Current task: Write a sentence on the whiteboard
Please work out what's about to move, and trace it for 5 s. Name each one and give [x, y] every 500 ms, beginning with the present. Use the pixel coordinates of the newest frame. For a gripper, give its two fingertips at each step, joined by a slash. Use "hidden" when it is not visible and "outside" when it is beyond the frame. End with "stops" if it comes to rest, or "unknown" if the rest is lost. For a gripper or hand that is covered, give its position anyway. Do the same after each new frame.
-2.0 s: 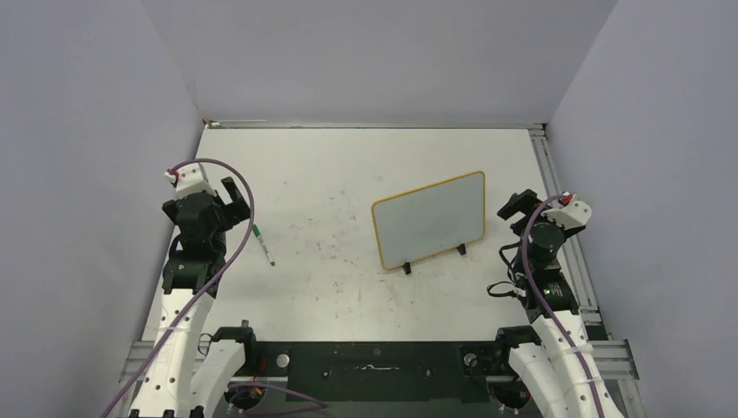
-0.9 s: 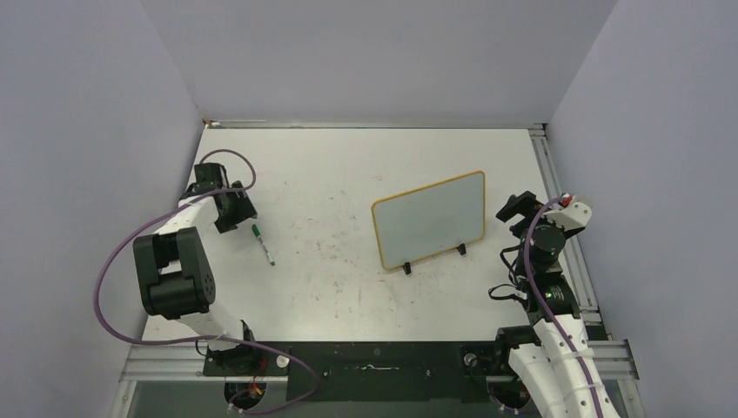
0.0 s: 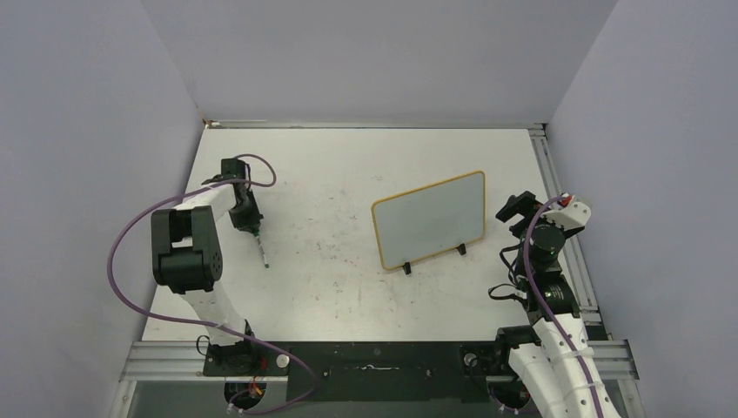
white marker pen: [261, 247] [283, 256] [325, 267] [342, 266] [345, 262] [358, 256] [372, 283] [379, 298] [376, 303] [379, 297] [384, 295]
green marker cap: [256, 231] [276, 238] [314, 247] [330, 249] [332, 246] [343, 243] [354, 278] [359, 296] [357, 307] [360, 303] [362, 303]
robot's left gripper: [253, 230]/[256, 230] [269, 231]/[271, 230] [310, 242]/[313, 241] [328, 245]/[330, 243] [327, 244]/[329, 242] [309, 217]/[333, 219] [348, 266]/[359, 294] [361, 297]/[362, 307] [363, 310]/[364, 315] stops
robot's right gripper: [513, 197]/[546, 216] [469, 195]/[505, 199] [371, 248]/[396, 229] [338, 280]/[355, 268] [343, 273]/[347, 270] [362, 264]/[365, 261] [382, 290]/[384, 287] [385, 307]/[386, 305] [381, 306]/[386, 294] [375, 306]/[378, 298] [375, 302]/[376, 300]

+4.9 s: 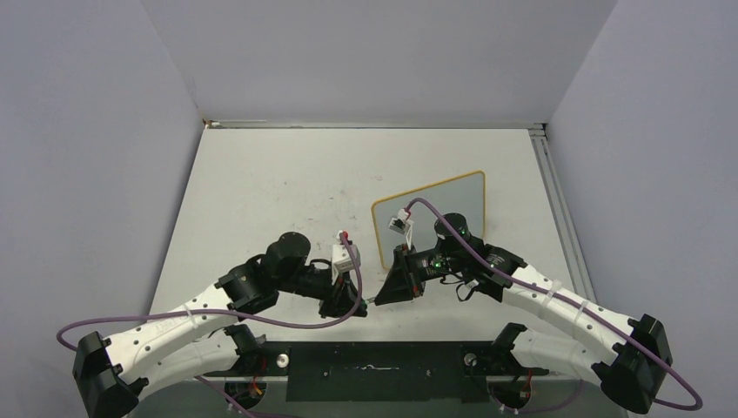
white marker pen: [382, 298] [398, 270] [423, 245] [439, 235] [443, 237] [433, 227] [409, 227] [398, 226] stops
green marker cap: [363, 304] [350, 296] [340, 260] hidden hidden [339, 277] stops
robot's left gripper: [367, 307]/[368, 311] [356, 290]/[356, 294] [341, 255]/[344, 257] [336, 263]/[340, 264] [331, 266]/[350, 269] [334, 215]/[356, 219] [366, 216]/[378, 224] [375, 223]/[381, 227] stops
robot's right gripper: [375, 302]/[376, 300] [398, 269]/[399, 265] [423, 247]/[426, 243] [438, 237]/[442, 235] [441, 239]/[445, 237] [433, 228]/[438, 226] [401, 231]/[406, 229] [394, 228]/[399, 226] stops

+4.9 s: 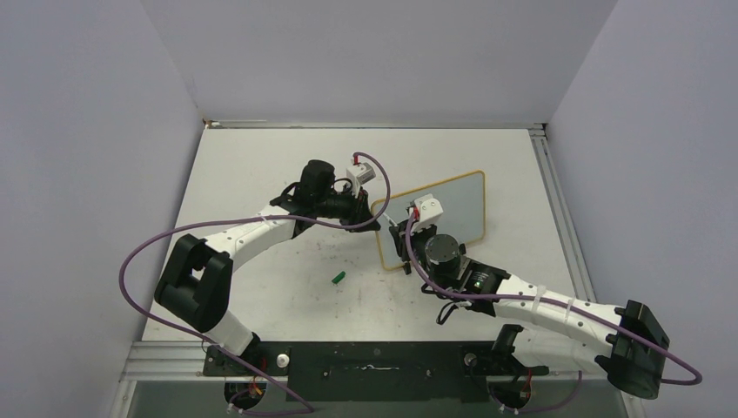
white marker pen: [395, 227] [395, 229] [396, 228] [398, 226] [398, 227] [397, 228] [399, 236] [398, 244] [402, 240] [406, 235] [407, 232]
robot's right gripper: [392, 227]/[397, 225] [389, 229]/[394, 227] [392, 227]/[397, 225] [398, 226]/[403, 224] [392, 228]/[398, 225] [393, 229]/[398, 226] [396, 235]/[401, 232] [395, 245]/[400, 243] [397, 239]/[403, 237] [405, 234]/[410, 232] [405, 231]/[410, 230]

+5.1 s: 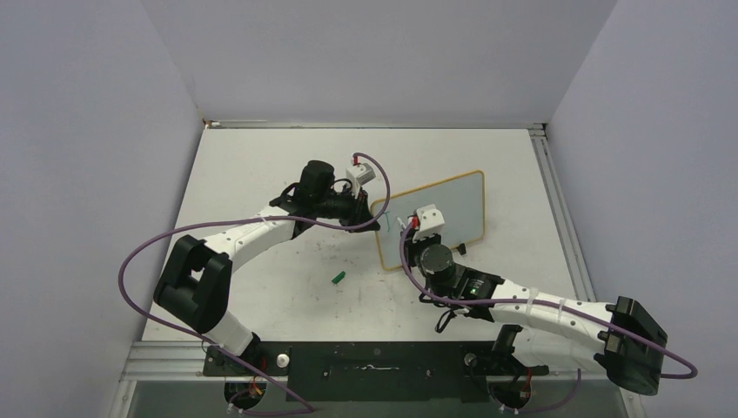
white marker pen: [407, 231] [404, 233] [408, 236] [410, 233] [411, 228] [411, 226] [411, 225] [416, 232] stops
robot's right gripper: [404, 231]/[409, 230] [400, 237]/[405, 235] [405, 239]/[411, 237] [406, 232]/[411, 230] [407, 228]/[412, 227] [407, 227]/[412, 225] [408, 228]/[413, 226] [413, 234]/[418, 233] [414, 229]/[419, 227] stops

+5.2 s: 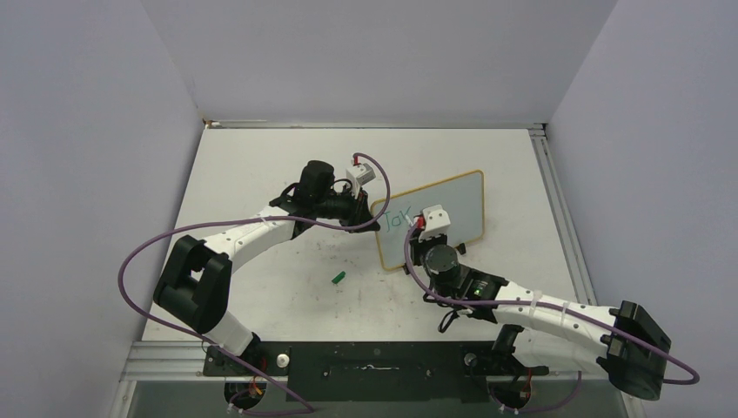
white marker pen: [415, 227] [408, 240] [404, 247] [413, 240] [432, 227] stops
robot's right gripper: [411, 230]/[417, 229] [405, 241]/[410, 239] [398, 254]/[402, 252] [409, 244]/[415, 242] [432, 227]/[437, 225] stops

